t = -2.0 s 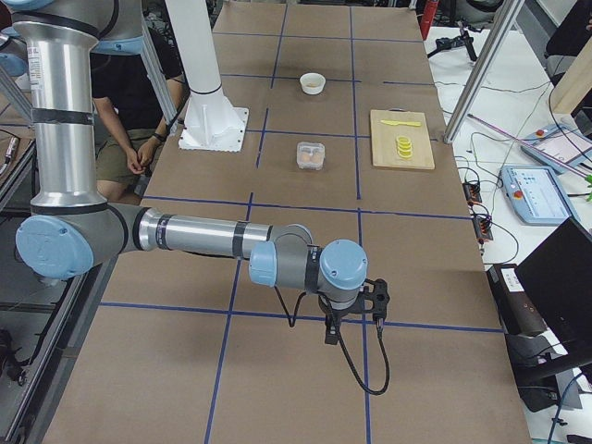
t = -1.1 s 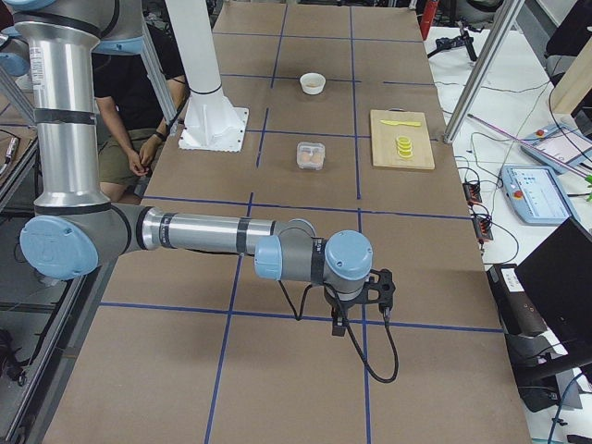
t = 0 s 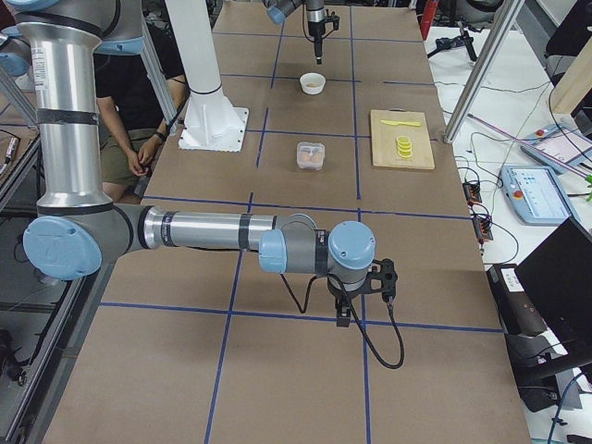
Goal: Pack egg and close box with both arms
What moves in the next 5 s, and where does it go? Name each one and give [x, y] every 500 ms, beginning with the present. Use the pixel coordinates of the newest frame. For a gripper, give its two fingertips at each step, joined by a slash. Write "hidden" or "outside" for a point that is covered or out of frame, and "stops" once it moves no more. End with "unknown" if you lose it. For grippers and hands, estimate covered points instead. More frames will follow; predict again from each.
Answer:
brown egg: [312, 85] [312, 85] [312, 85] [312, 85] [312, 85] [312, 85] [312, 85] [312, 85] [313, 83] [320, 73] [321, 86]
robot's left gripper: [320, 58]/[319, 65] [318, 69]/[317, 77] [313, 75]/[312, 84] [312, 79]/[311, 87] [310, 82]/[309, 90] [310, 83]/[308, 91] [309, 83]/[309, 92] [310, 85]/[309, 91] [310, 84]/[309, 89] [315, 73]/[315, 78] [328, 79]/[329, 82]

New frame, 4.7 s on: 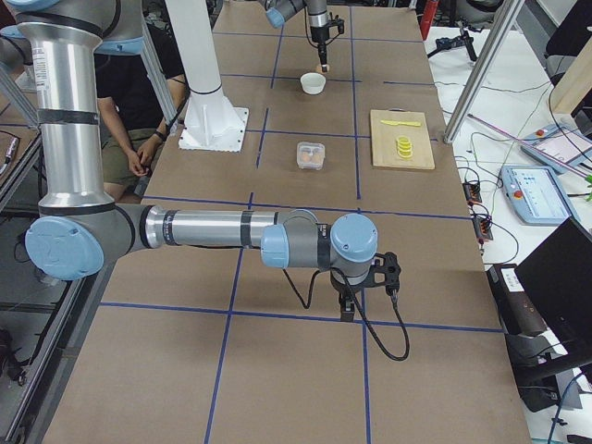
brown egg: [323, 68] [319, 101] [315, 133] [312, 141] [309, 148] [309, 148] [309, 148] hidden hidden hidden hidden
robot's left gripper: [323, 70]/[323, 74] [327, 98]/[328, 100] [316, 140]/[316, 142] [312, 146]/[311, 148] [318, 139]/[318, 142] [327, 121]/[328, 125] [334, 87]/[334, 94] [354, 41]/[355, 50] [366, 14]/[365, 25] [366, 10]/[364, 22] [363, 11]/[360, 23]
robot's right gripper: [345, 279]/[345, 313] [343, 280]/[344, 314] [342, 280]/[343, 314] [341, 280]/[341, 315] [341, 280]/[341, 315] [344, 268]/[343, 301] [341, 221]/[340, 248] [322, 197]/[321, 207] [308, 181]/[308, 181] [308, 152]/[308, 152] [312, 127]/[312, 128]

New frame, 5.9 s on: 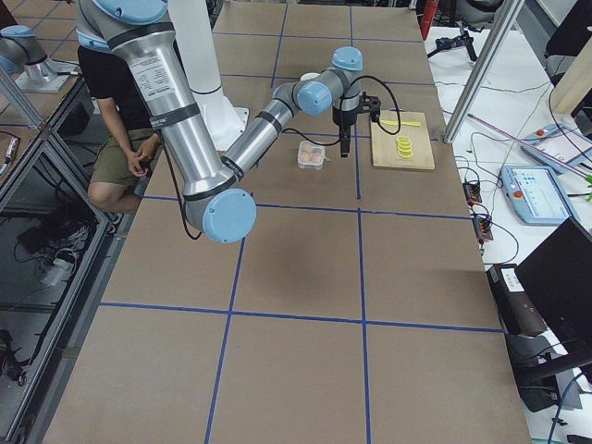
robot's left gripper: outside/[356, 2] outside/[343, 4] outside/[338, 3] outside/[334, 3] stops
robot's right gripper: [343, 141]/[344, 159] [349, 190]/[354, 214] [350, 250]/[358, 280] [340, 285]/[344, 319] [338, 289]/[338, 324] [340, 293]/[341, 328] stops

